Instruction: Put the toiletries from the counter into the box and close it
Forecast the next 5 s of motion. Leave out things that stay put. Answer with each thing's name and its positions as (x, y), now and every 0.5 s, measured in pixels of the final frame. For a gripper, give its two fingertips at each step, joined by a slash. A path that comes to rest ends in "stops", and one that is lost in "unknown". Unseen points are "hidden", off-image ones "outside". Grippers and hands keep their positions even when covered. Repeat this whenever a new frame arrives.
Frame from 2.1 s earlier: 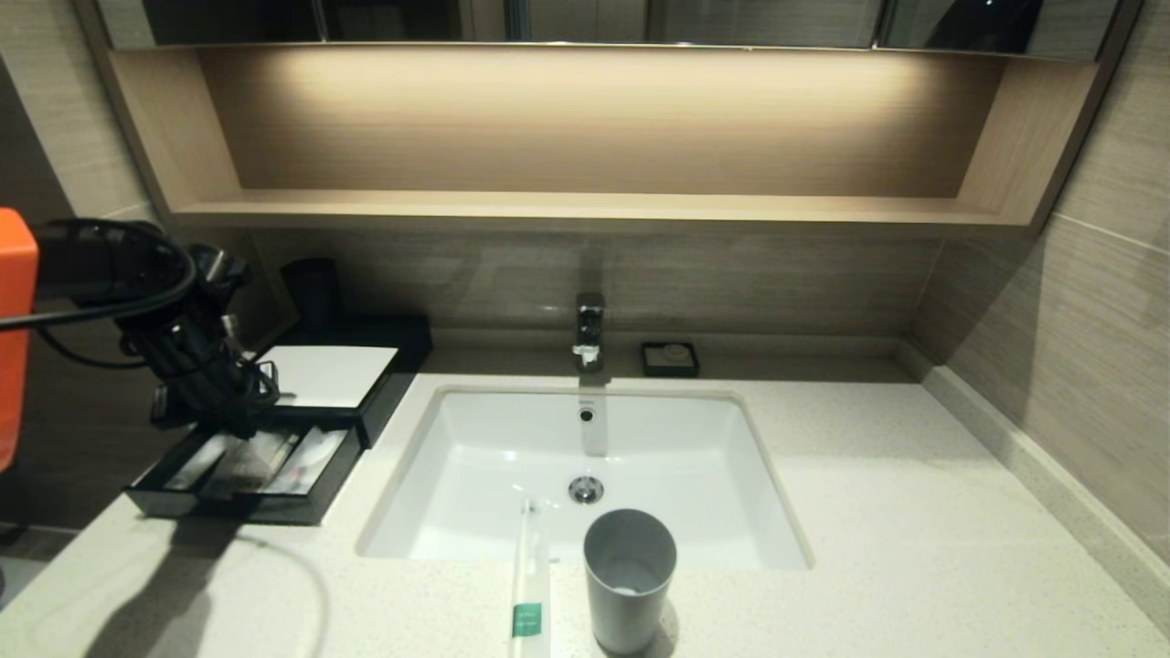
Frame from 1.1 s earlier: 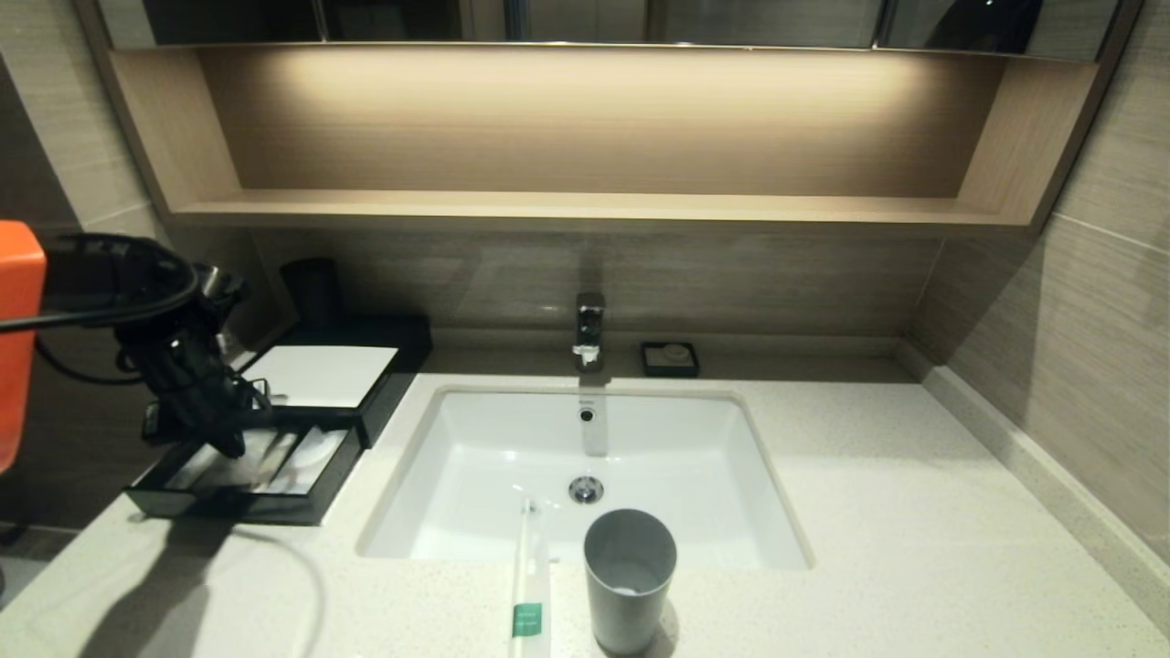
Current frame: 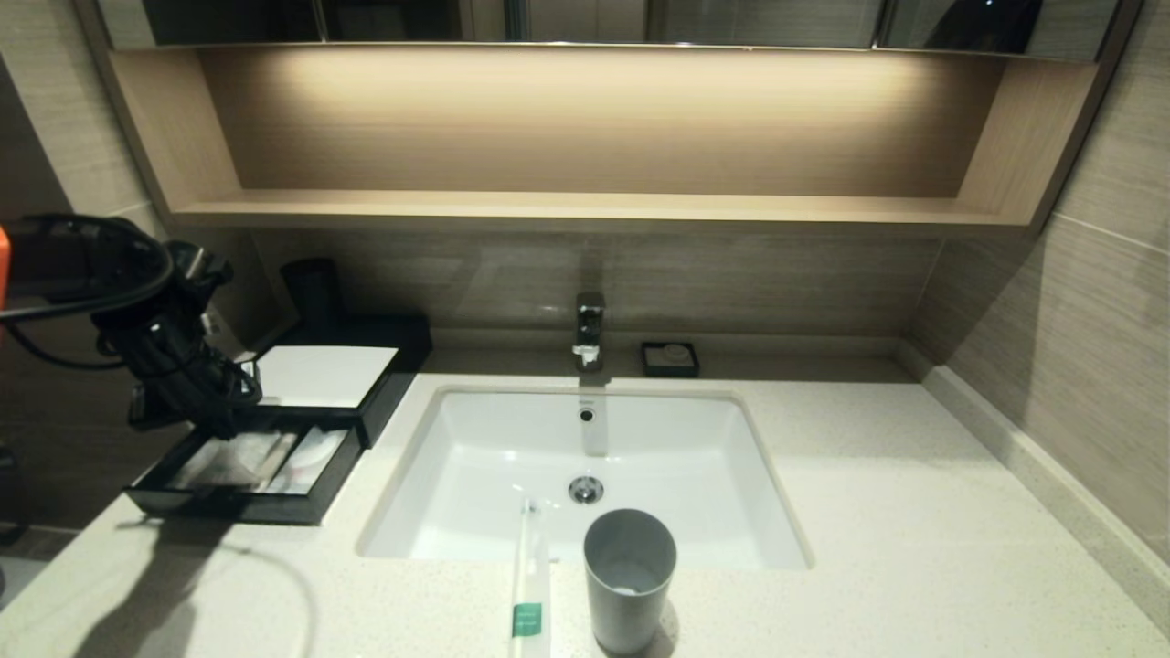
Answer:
robot's left gripper: (229, 436)/(231, 436) (225, 441)/(228, 441) (225, 451)/(227, 451) (227, 461)/(230, 461) (231, 468)/(233, 468) (232, 462)/(234, 461) (226, 432)/(229, 431) (275, 435)/(278, 434) (362, 480)/(364, 479) (432, 478)/(435, 478) (479, 463)/(481, 462)

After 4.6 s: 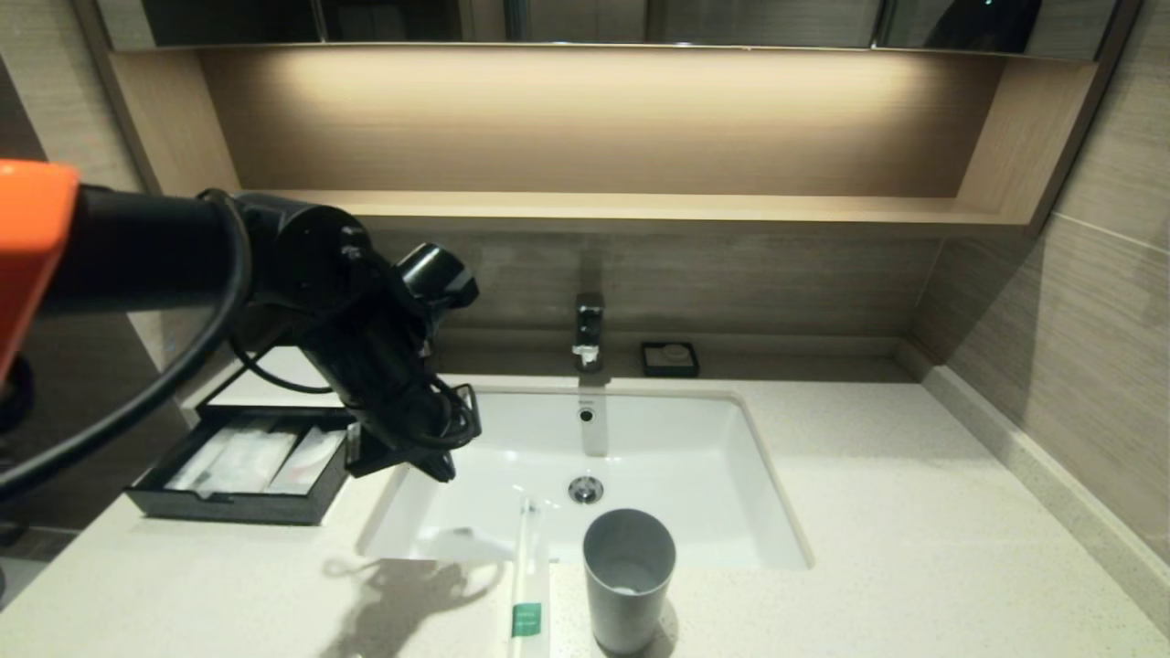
wrapped toothbrush with green label: (530, 592) (530, 592) (530, 592) (530, 592) (530, 592) (530, 592) (530, 592) (535, 592) (542, 592) (542, 586) (500, 548)
robot's left gripper: (444, 476)/(446, 475) (485, 462)/(487, 462) (510, 480)/(512, 479) (495, 495)/(544, 480) (485, 513)/(558, 491) (480, 522)/(562, 500) (484, 532)/(570, 511) (491, 536)/(575, 518) (524, 531)/(542, 527) (527, 517)/(530, 516) (481, 467)/(484, 466)

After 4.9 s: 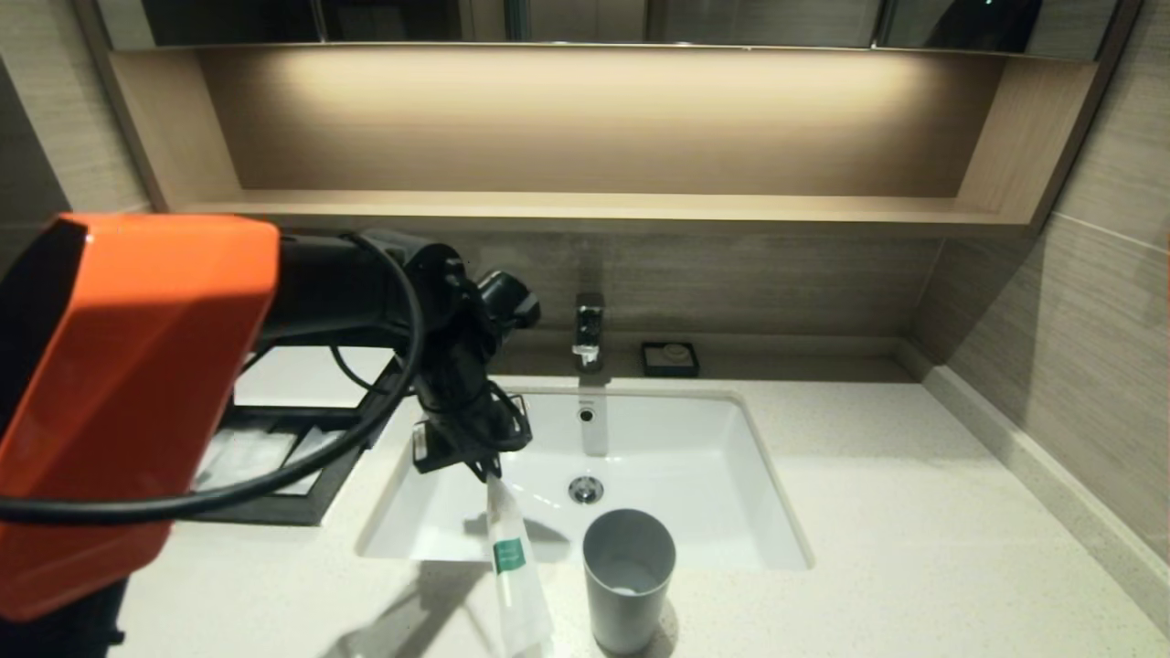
wrapped toothbrush with green label: (512, 556) (421, 496) (305, 505) (186, 520) (141, 545) (125, 521) (136, 506) (152, 506) (167, 507) (176, 512) (183, 516)
robot's left gripper: (489, 476)/(492, 475) (405, 417)/(408, 416) (305, 394)/(308, 393) (216, 411)/(220, 411) (201, 450)/(205, 450) (183, 432)/(187, 432) (189, 429)/(193, 430) (206, 436)/(209, 436) (220, 439)/(223, 440) (227, 445)/(230, 446) (235, 453)/(238, 454)

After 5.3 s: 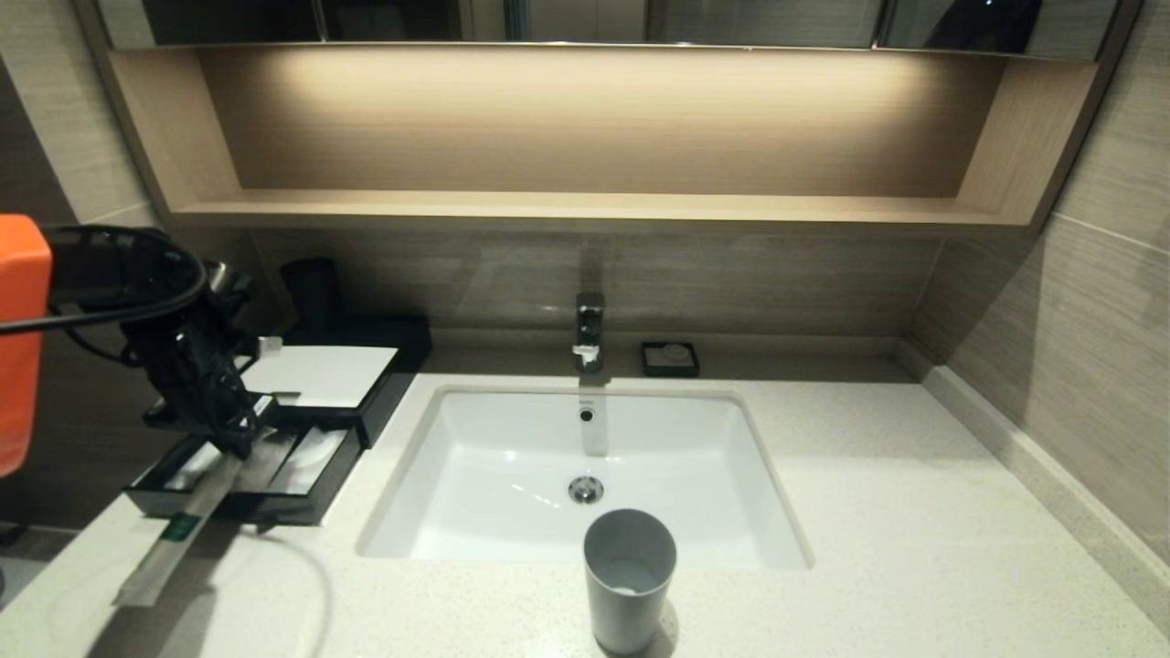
robot's left gripper: (238, 456)/(240, 456) (241, 458)/(244, 458) (246, 458)/(249, 458) (251, 453)/(254, 454) (252, 451)/(255, 451) (252, 448)/(255, 449) (234, 445)/(271, 452) (215, 433)/(282, 444) (186, 403)/(271, 415) (153, 418)/(238, 424) (128, 506)/(132, 506)

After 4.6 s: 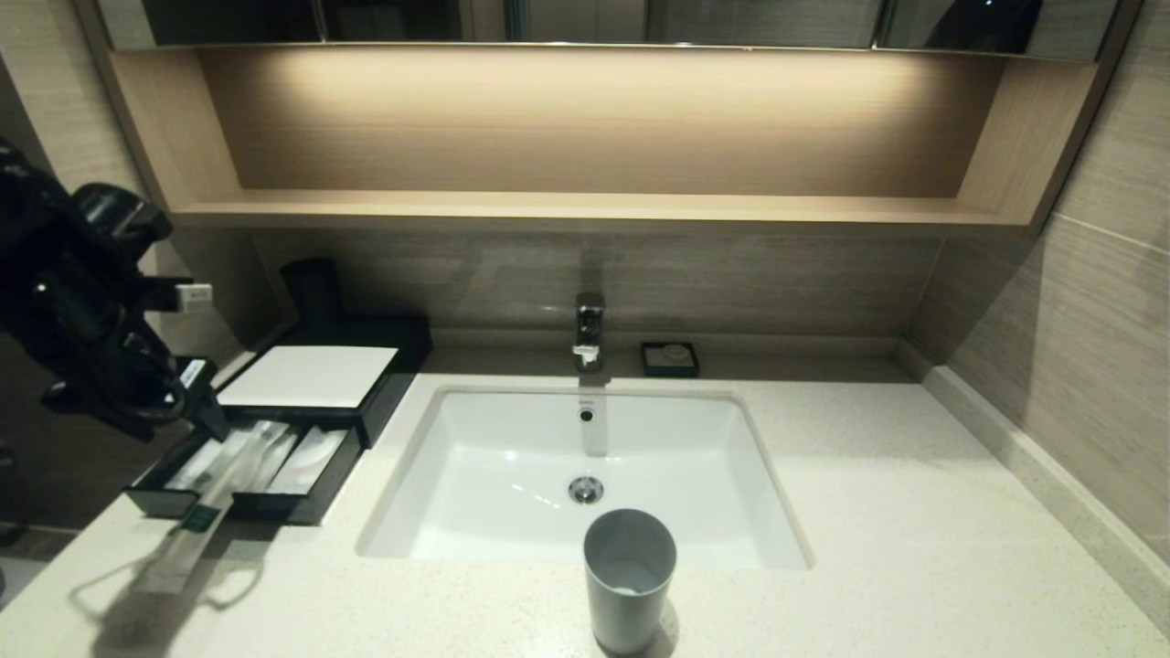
wrapped toothbrush with green label: (207, 508) (207, 508) (207, 508) (207, 508) (208, 506) (213, 501) (219, 494) (227, 484) (235, 476) (243, 467) (249, 461)
robot's left gripper: (149, 435)/(221, 439) (119, 522)/(123, 522) (133, 578)/(136, 578) (137, 600)/(140, 600) (141, 604)/(143, 604) (148, 592)/(150, 592) (155, 576)/(158, 576) (164, 560)/(167, 560) (181, 546)/(184, 546) (191, 532)/(194, 532) (197, 520)/(199, 520)

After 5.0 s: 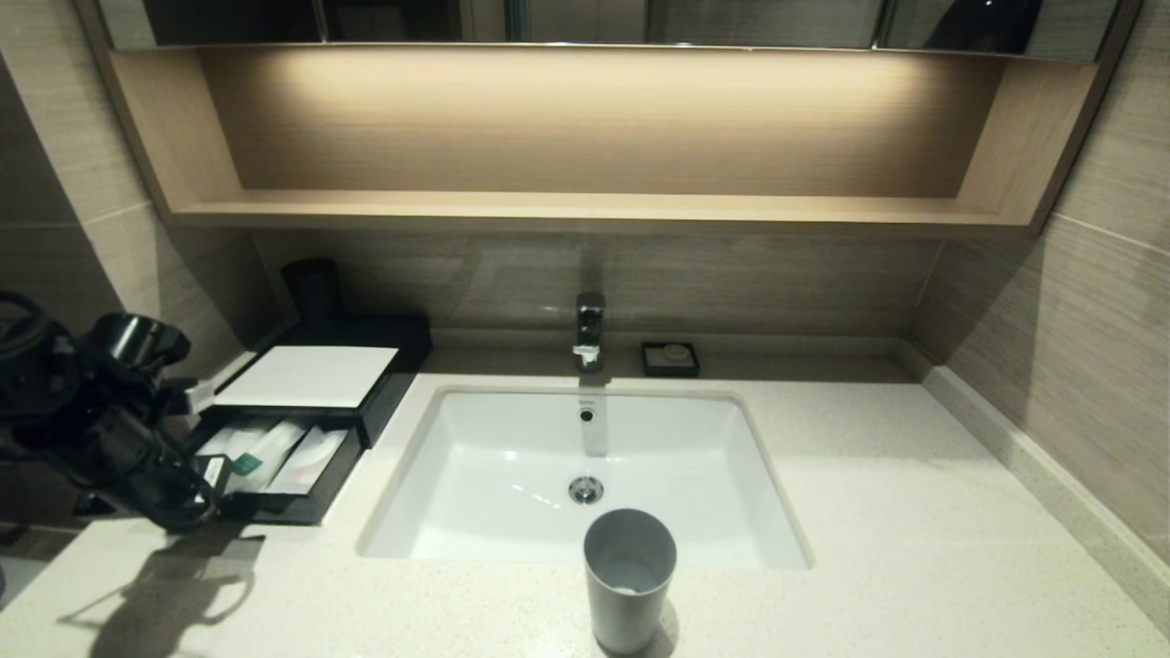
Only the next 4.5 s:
wrapped toothbrush with green label: (249, 461) (256, 458) (260, 457) (261, 457) (261, 457) (261, 457) (263, 456) (267, 453) (271, 451) (276, 448)
robot's left gripper: (197, 520)/(199, 520) (201, 507)/(204, 506) (207, 504)/(210, 504) (204, 533)/(207, 533) (203, 536)/(205, 536) (202, 531)/(204, 530) (205, 521)/(207, 521) (205, 512)/(207, 512) (211, 505)/(214, 505) (217, 494)/(220, 494)

